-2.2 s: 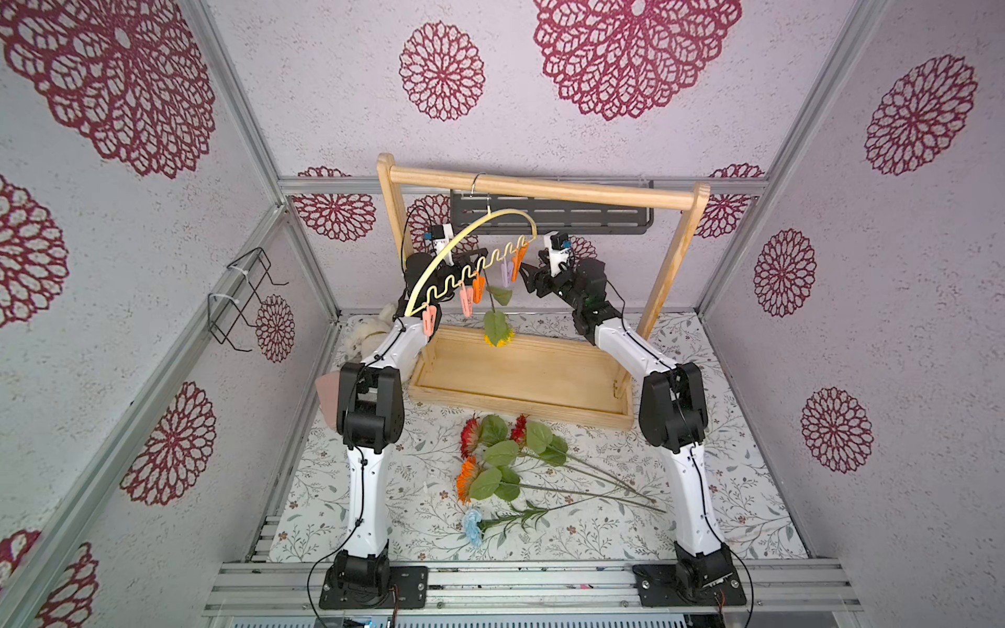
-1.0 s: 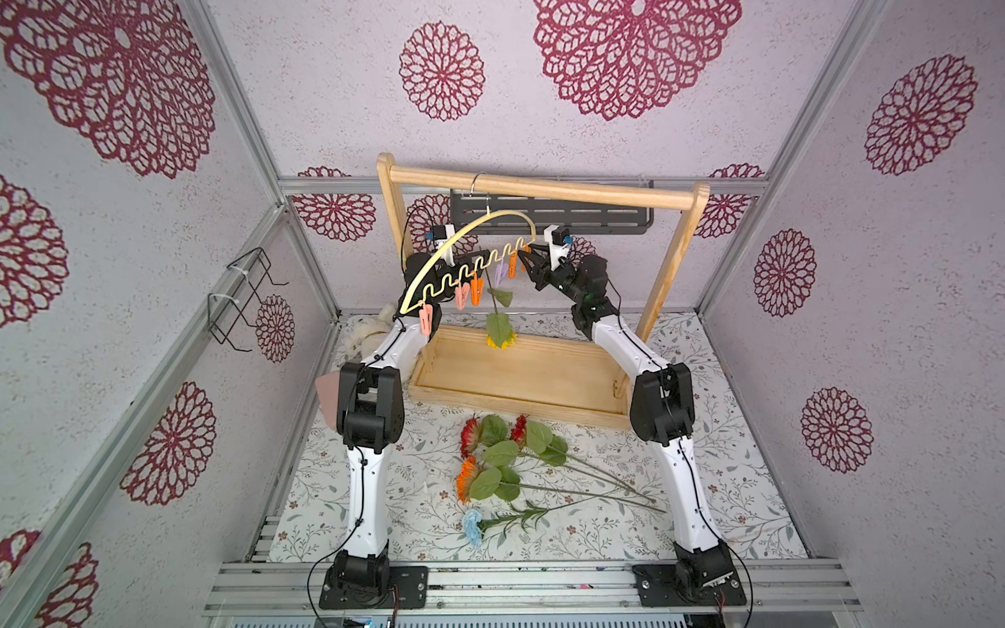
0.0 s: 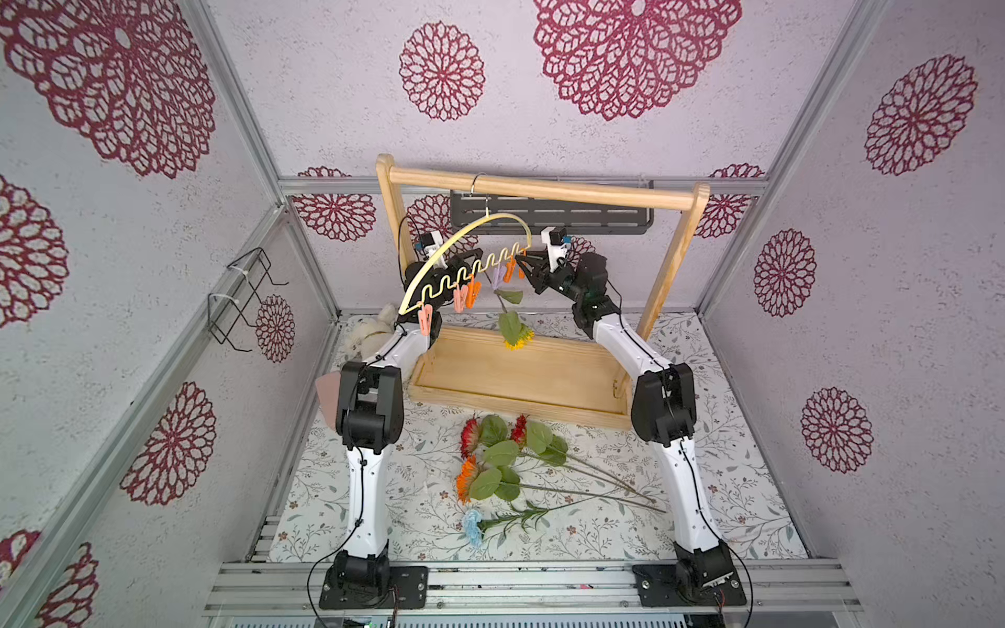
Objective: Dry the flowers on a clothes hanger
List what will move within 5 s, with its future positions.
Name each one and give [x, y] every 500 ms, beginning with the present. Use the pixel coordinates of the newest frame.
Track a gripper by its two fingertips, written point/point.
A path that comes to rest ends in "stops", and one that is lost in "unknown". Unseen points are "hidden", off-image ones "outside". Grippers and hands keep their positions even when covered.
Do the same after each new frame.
yellow sunflower: [509, 311] [514, 307] [515, 307] [517, 311] [529, 317] [532, 322] [533, 325] [537, 328] stops
robot's left gripper: [477, 251]/[479, 249] [478, 243]/[480, 241] [482, 242]/[483, 240] [484, 250]/[485, 248] [496, 254]/[497, 252] [500, 263]/[500, 261] [500, 260]/[501, 258] [507, 266]/[508, 264] [507, 256]/[508, 254] stops
robot's right gripper: [517, 256]/[522, 252] [514, 254]/[518, 251] [509, 262]/[513, 259] [511, 263]/[515, 260] [515, 267]/[519, 264] [518, 269]/[522, 266] [522, 275]/[525, 272] [526, 277]/[529, 274] stops

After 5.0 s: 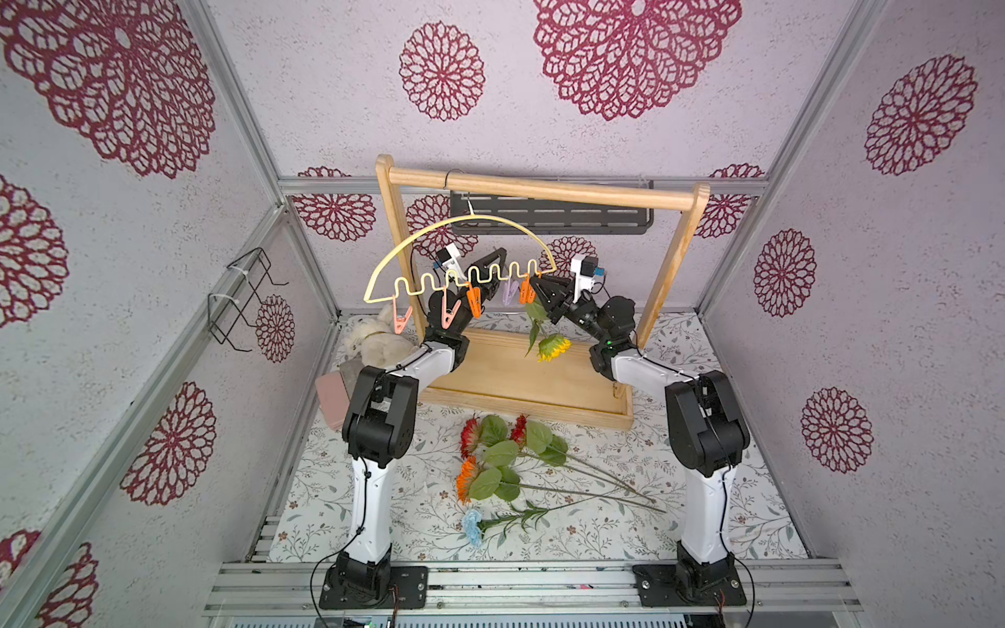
yellow sunflower: [542, 323] [543, 322] [545, 322] [544, 322] [544, 322] [539, 324] [531, 321] [521, 314] [511, 305] [502, 295] [501, 286]
robot's left gripper: [505, 252]/[505, 249] [505, 250]/[505, 248] [506, 249]/[505, 247] [504, 248]/[504, 245] [504, 246]/[503, 244] [502, 245]/[502, 243] [501, 247]/[500, 243] [496, 252]/[495, 246] [483, 271]/[484, 263] [477, 307]/[481, 298] [457, 341]/[463, 332]
robot's right gripper: [530, 278]/[533, 276] [531, 278]/[534, 276] [531, 278]/[534, 275] [533, 281]/[535, 278] [533, 281]/[536, 278] [532, 283]/[539, 277] [540, 290]/[550, 282] [558, 285]/[571, 275] [563, 300]/[578, 288] [571, 334]/[587, 318] [559, 392]/[573, 369]

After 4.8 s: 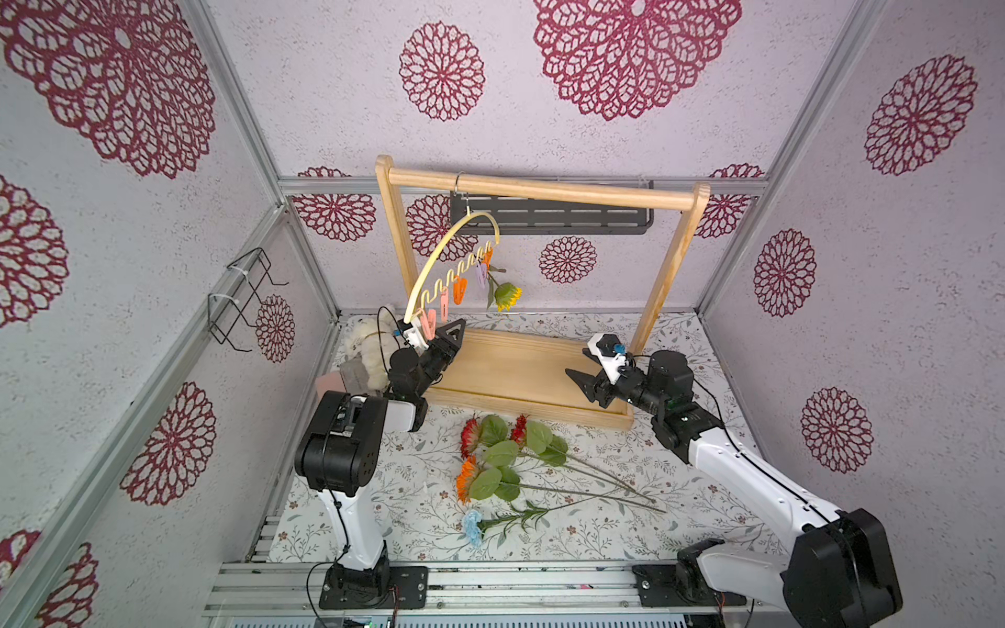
red flower with green leaves: [557, 451] [557, 451] [557, 451] [557, 451] [557, 451] [546, 411] [533, 390] [530, 400] [528, 408] [525, 413] [518, 400]
robot's left gripper: [460, 331]/[465, 322] [449, 358]/[460, 351] [429, 376]/[449, 372] [436, 371]/[457, 377] [465, 386]/[482, 406] [513, 404]/[521, 434] [534, 409]/[535, 441] [547, 415]/[544, 438] [548, 422]/[547, 429] [549, 427]/[548, 431] [546, 409]/[547, 414]
robot's right gripper: [566, 371]/[582, 352] [551, 425]/[561, 399] [569, 459]/[575, 438] [590, 472]/[594, 458] [596, 472]/[597, 468] [585, 443]/[585, 441] [563, 439]/[564, 439] [557, 452]/[558, 452] [555, 449]/[556, 449] [552, 436]/[557, 438] [583, 414]/[593, 399]

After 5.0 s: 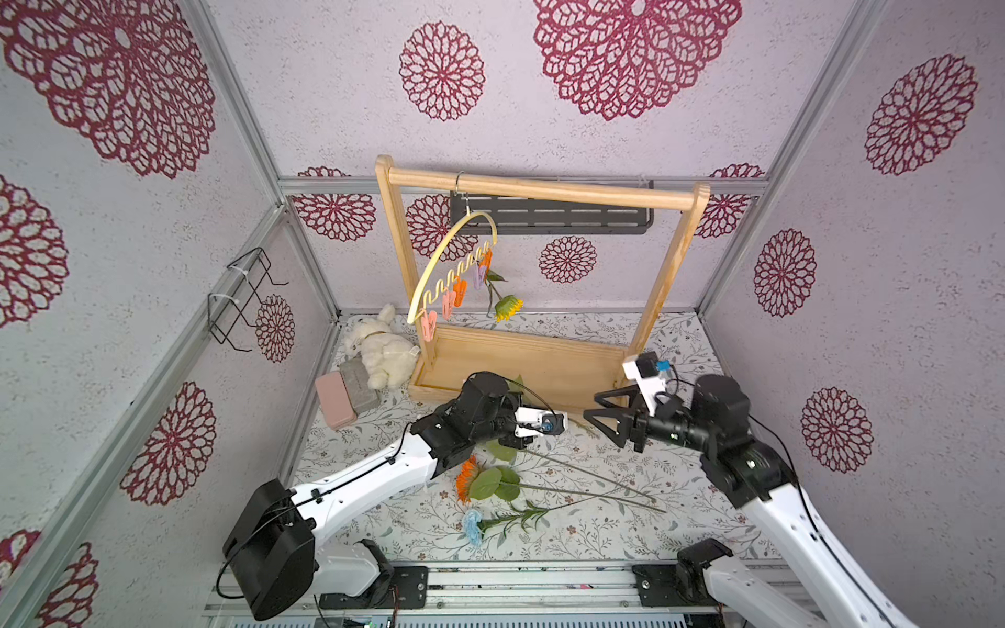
red flower with green leaves: [518, 400] [528, 403] [538, 405] [546, 402] [561, 389] [567, 383] [579, 386] [570, 387] [559, 391] [540, 405] [484, 425]
robot's left gripper: [546, 409]/[547, 414] [549, 396]/[550, 401] [559, 390]/[560, 395] [557, 377]/[565, 411] [543, 348]/[559, 374] [558, 353]/[569, 361] [558, 354]/[573, 365] [566, 359]/[576, 368] [573, 358]/[574, 359] [540, 369]/[542, 370] [480, 396]/[482, 397]
robot's right gripper: [583, 414]/[593, 399] [580, 410]/[587, 383] [563, 403]/[565, 381] [555, 382]/[555, 380] [562, 356]/[562, 355] [564, 346]/[566, 345] [568, 343]/[569, 342] [564, 345]/[565, 344] [561, 345]/[562, 344] [568, 353]/[581, 336] [551, 330]/[563, 319]

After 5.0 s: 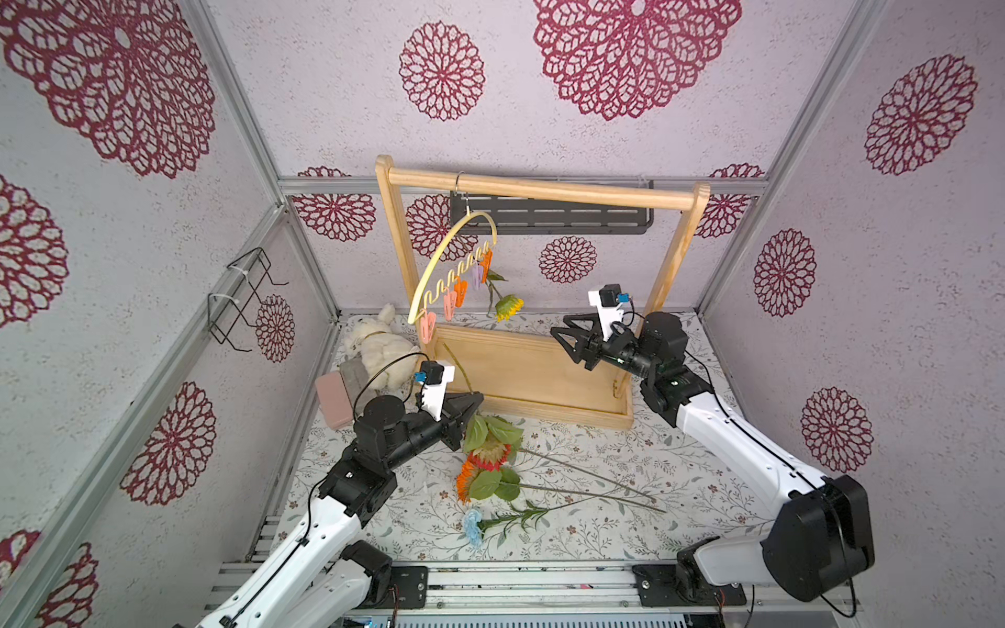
red flower with green leaves: [484, 425] [426, 417] [415, 377] [426, 354] [437, 343] [445, 334] [451, 327] [456, 321] stops
robot's left gripper: [480, 396]/[482, 397] [412, 392]/[414, 392] [394, 343]/[396, 342] [407, 319]/[408, 318] [419, 308]/[420, 308] [428, 298]/[430, 298] [435, 291]/[437, 291] [439, 286]/[441, 286] stops
robot's right gripper: [551, 330]/[563, 319] [510, 307]/[522, 297] [476, 290]/[490, 282] [470, 278]/[481, 272] stops

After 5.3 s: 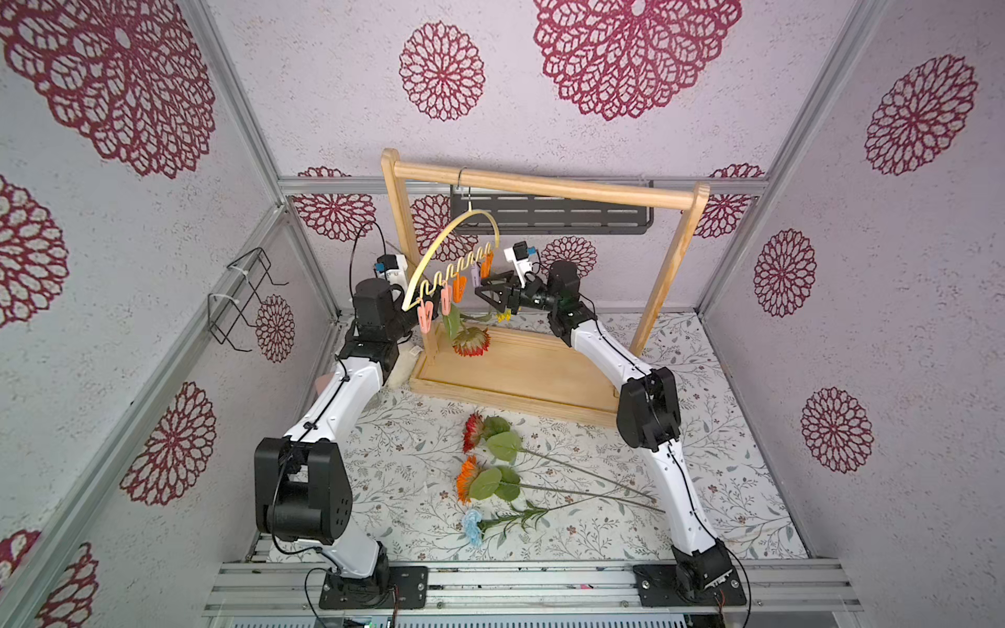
yellow clothes hanger with pegs: [451, 261] [449, 261] [449, 261] [449, 261] [449, 261] [449, 261] [456, 262] [461, 261] [469, 261] [476, 260] [479, 259]
yellow sunflower: [498, 294] [500, 292] [502, 293] [501, 294] [501, 294] [501, 294] [509, 299] [531, 314] [549, 319] [560, 317] [568, 317]
red flower with green leaves: [460, 322] [463, 324] [465, 322] [465, 322] [465, 321] [465, 320] [465, 318] [474, 314] [491, 311] [511, 315] [534, 325]
robot's left gripper: [441, 289]/[442, 288] [444, 290]/[445, 289] [444, 289]/[445, 289] [445, 289]/[446, 289] [445, 289]/[446, 289] [445, 289]/[446, 289] [444, 287]/[445, 286] [451, 284]/[452, 283] [467, 275]/[468, 274] [494, 277]/[495, 277] [510, 290]/[510, 290]
robot's right gripper: [477, 289]/[482, 280] [476, 285]/[483, 274] [470, 275]/[478, 263] [469, 275]/[476, 266] [468, 275]/[474, 268] [469, 274]/[473, 269] [471, 277]/[473, 273] [491, 289]/[494, 285] [511, 292]/[514, 287] stops

